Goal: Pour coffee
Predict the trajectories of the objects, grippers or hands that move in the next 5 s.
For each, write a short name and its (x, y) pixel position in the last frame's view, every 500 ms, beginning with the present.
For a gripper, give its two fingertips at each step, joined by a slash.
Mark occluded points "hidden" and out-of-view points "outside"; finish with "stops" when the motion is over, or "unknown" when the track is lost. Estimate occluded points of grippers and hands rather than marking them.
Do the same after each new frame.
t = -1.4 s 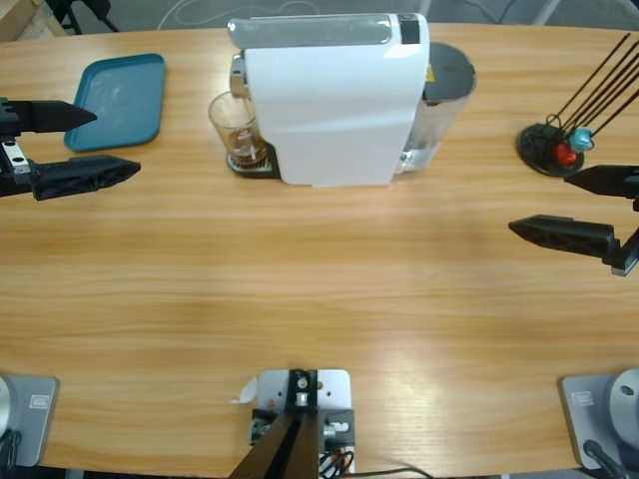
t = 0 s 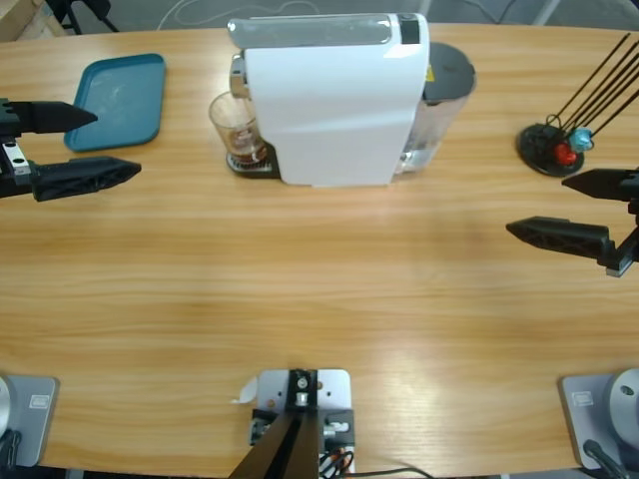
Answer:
robot's left gripper: (60, 106)/(96, 156) (53, 101)/(89, 155) (89, 123)/(124, 175) (123, 102)/(152, 156) (132, 59)/(155, 113) (172, 57)/(183, 108) (192, 71)/(203, 119) (203, 85)/(215, 130) (215, 86)/(225, 131) (220, 97)/(230, 134) (225, 116)/(225, 116)

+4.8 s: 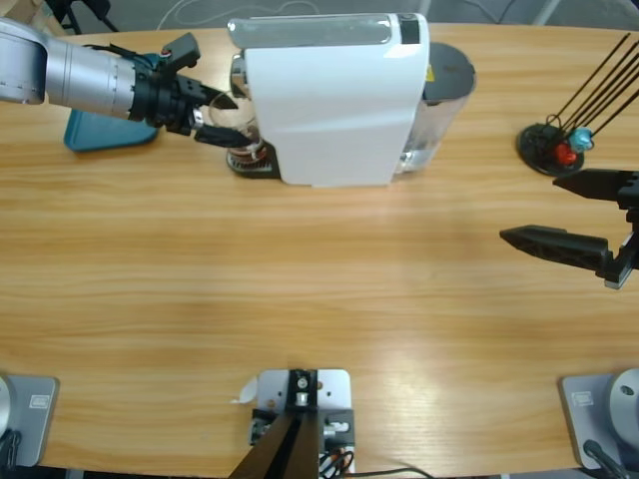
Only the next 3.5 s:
clear glass with coffee: (238, 128) (232, 125) (193, 102) (109, 66) (83, 62) (108, 79) stops
robot's left gripper: (222, 105)/(229, 128) (222, 116)/(222, 116) (194, 97)/(194, 97) (72, 50)/(72, 50) (71, 67)/(71, 67) (73, 75)/(116, 76) (60, 73)/(104, 74) (42, 92)/(84, 116)

